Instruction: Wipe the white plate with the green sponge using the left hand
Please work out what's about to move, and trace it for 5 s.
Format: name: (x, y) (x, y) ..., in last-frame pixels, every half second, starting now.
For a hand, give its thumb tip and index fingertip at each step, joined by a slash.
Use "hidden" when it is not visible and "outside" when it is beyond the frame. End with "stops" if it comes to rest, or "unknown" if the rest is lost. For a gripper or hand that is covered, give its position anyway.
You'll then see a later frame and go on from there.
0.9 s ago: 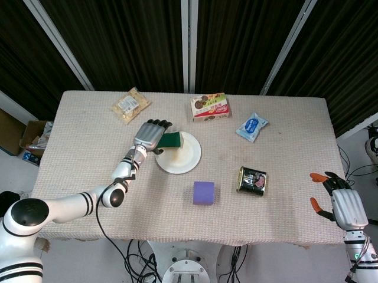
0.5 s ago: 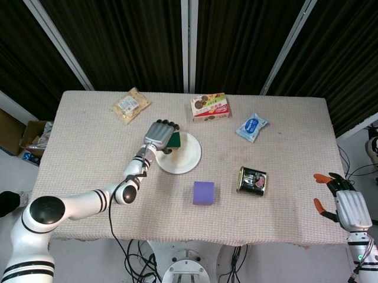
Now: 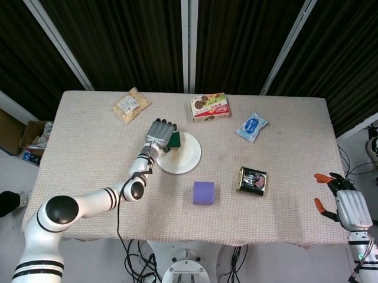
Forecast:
green sponge: (168, 140) (169, 141) (177, 146) (186, 150) (186, 148) (183, 149) (183, 146) (179, 142) (181, 143) (183, 146) (180, 146)
left robot hand: (169, 150)/(176, 127) (169, 148)/(175, 132) (178, 150)/(182, 137) (186, 154)/(190, 141) (186, 152)/(190, 140) (183, 153)/(187, 140) (182, 150)/(185, 138) (178, 148)/(182, 135) (180, 148)/(184, 136) (183, 151)/(186, 140) (180, 152)/(183, 139)

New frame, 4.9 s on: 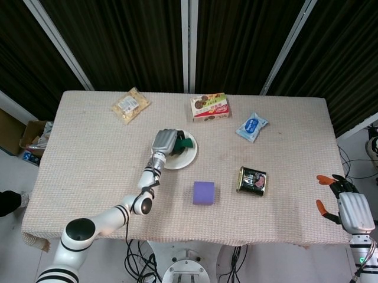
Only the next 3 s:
green sponge: (180, 145) (180, 149) (181, 146) (180, 141) (163, 133) (144, 131) (141, 133)
left robot hand: (180, 151)/(182, 139) (180, 155)/(184, 142) (181, 152)/(184, 139) (180, 148)/(182, 134) (163, 141)/(164, 127) (140, 138)/(138, 116) (128, 137)/(124, 103)

